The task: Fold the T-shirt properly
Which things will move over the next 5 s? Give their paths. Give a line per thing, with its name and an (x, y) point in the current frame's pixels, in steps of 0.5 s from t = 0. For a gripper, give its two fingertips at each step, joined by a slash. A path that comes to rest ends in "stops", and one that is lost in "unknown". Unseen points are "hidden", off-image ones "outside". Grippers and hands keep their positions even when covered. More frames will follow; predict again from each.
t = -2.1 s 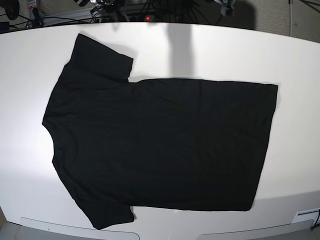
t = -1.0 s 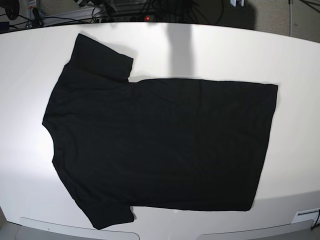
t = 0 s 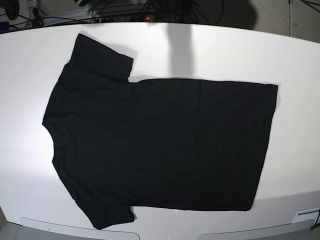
black T-shirt: (152, 139) (152, 139) (152, 139) (152, 139) (152, 140) (154, 139) (156, 136) (156, 133) stops
robot's left gripper: outside (254, 38)/(248, 31) (269, 68)/(262, 56) (261, 87)/(256, 76) (266, 95)/(262, 85) (262, 84)/(262, 84) (267, 79)/(262, 66) (265, 78)/(261, 66) (260, 79)/(256, 70) (255, 69)/(255, 68) (252, 68)/(251, 67)
robot's right gripper: outside (55, 36)/(51, 41) (55, 41)/(47, 50) (53, 39)/(45, 46) (53, 39)/(45, 46) (52, 39)/(44, 47) (52, 54)/(43, 61) (52, 53)/(43, 60) (52, 53)/(43, 60) (55, 53)/(43, 66) (64, 56)/(57, 70)

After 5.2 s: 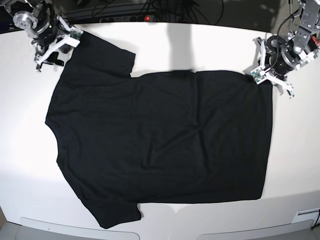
black T-shirt: (155, 132) (154, 132) (154, 131) (152, 126) (148, 116) (154, 132) (154, 136) (155, 140) (155, 140) (155, 137) (153, 121)
robot's left gripper: (251, 69)/(251, 68) (252, 70)/(252, 69) (251, 69)/(251, 68) (248, 53)/(248, 52) (266, 75)/(265, 75) (269, 96)/(268, 95) (267, 110)/(266, 109) (266, 121)/(265, 121) (284, 126)/(276, 121) (252, 129)/(252, 129) (255, 108)/(255, 108)
robot's right gripper: (70, 50)/(65, 65) (78, 59)/(76, 73) (82, 64)/(82, 65) (76, 46)/(76, 47) (64, 52)/(64, 52) (61, 94)/(60, 94) (73, 113)/(72, 114) (77, 121)/(77, 122) (67, 139)/(59, 144) (74, 123)/(73, 123) (72, 109)/(71, 110)

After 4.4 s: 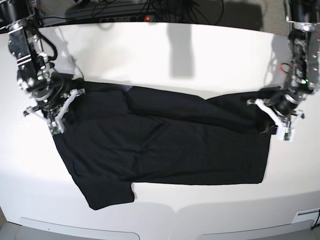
black T-shirt: (155, 140) (153, 124) (151, 109) (149, 93) (146, 89) stops
robot's left gripper: (255, 129)/(255, 129) (255, 112)/(255, 112) (262, 87)/(262, 87) (254, 60)/(254, 60) (252, 64)/(252, 64) (270, 113)/(268, 112) (266, 134)/(259, 132) (254, 134)/(248, 133) (244, 132)/(244, 132) (237, 135)/(237, 135) (236, 135)/(236, 135)
robot's right gripper: (71, 126)/(71, 126) (72, 112)/(71, 113) (73, 89)/(72, 89) (56, 60)/(56, 60) (52, 58)/(52, 58) (40, 93)/(39, 93) (54, 110)/(42, 115) (53, 111)/(41, 115) (51, 141)/(39, 143) (62, 156)/(53, 157) (75, 151)/(66, 153)

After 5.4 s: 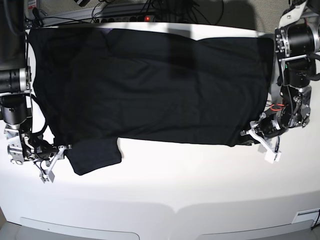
black T-shirt: (146, 89) (146, 89) (146, 89) (145, 90) (144, 91) (146, 87) (152, 73) (157, 62) (159, 60) stops
robot's left gripper: (236, 136)/(236, 135) (236, 135)/(236, 135) (236, 135)/(236, 135) (237, 137)/(237, 137) (240, 138)/(239, 138) (247, 124)/(246, 124) (259, 101)/(258, 101) (266, 74)/(265, 74) (271, 71)/(264, 68) (283, 74)/(271, 70) (299, 85)/(288, 84)
robot's right gripper: (69, 155)/(59, 157) (71, 156)/(61, 158) (70, 149)/(61, 151) (66, 151)/(65, 151) (61, 158)/(61, 158) (61, 138)/(61, 138) (48, 107)/(47, 107) (49, 86)/(48, 86) (55, 80)/(50, 82) (55, 111)/(43, 114) (58, 112)/(46, 114)

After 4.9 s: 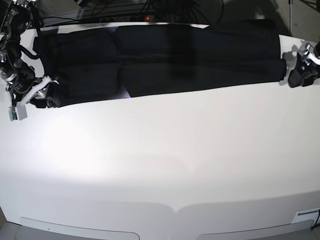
black T-shirt: (159, 61) (159, 61) (159, 61) (164, 62) (171, 65) (179, 68) (155, 67) stops
robot's left gripper: (298, 86)/(288, 84) (281, 63)/(269, 63) (272, 57)/(265, 59) (268, 55)/(266, 56) (294, 82)/(293, 82) (280, 89)/(279, 89) (196, 80)/(196, 80) (176, 84)/(167, 80) (190, 87)/(181, 81) (220, 97)/(209, 91) (222, 98)/(211, 91)
robot's right gripper: (57, 111)/(46, 114) (58, 111)/(47, 115) (58, 112)/(47, 116) (58, 113)/(47, 117) (58, 113)/(47, 117) (79, 106)/(68, 111) (91, 108)/(79, 115) (91, 108)/(79, 115) (90, 96)/(79, 103) (79, 79)/(70, 84) (75, 72)/(68, 74)

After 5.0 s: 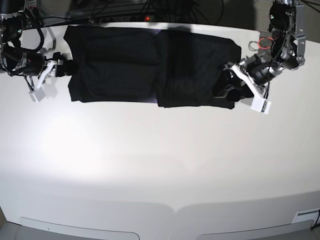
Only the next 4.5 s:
black T-shirt: (153, 67) (153, 67) (153, 67) (153, 65) (120, 75) (149, 76) (174, 75) (183, 75) (197, 71) (197, 71)
robot's left gripper: (222, 98)/(211, 91) (222, 99)/(211, 93) (224, 100)/(212, 94) (224, 99)/(212, 94) (224, 96)/(212, 90) (216, 76)/(204, 71) (207, 74)/(194, 69) (211, 75)/(199, 69) (260, 98)/(247, 93) (215, 74)/(215, 74)
robot's right gripper: (75, 72)/(68, 74) (76, 73)/(66, 75) (93, 70)/(83, 71) (93, 71)/(92, 71) (65, 90)/(64, 90) (116, 102)/(114, 104) (191, 80)/(190, 82) (227, 69)/(216, 85) (231, 78)/(221, 96) (187, 135)/(186, 135)

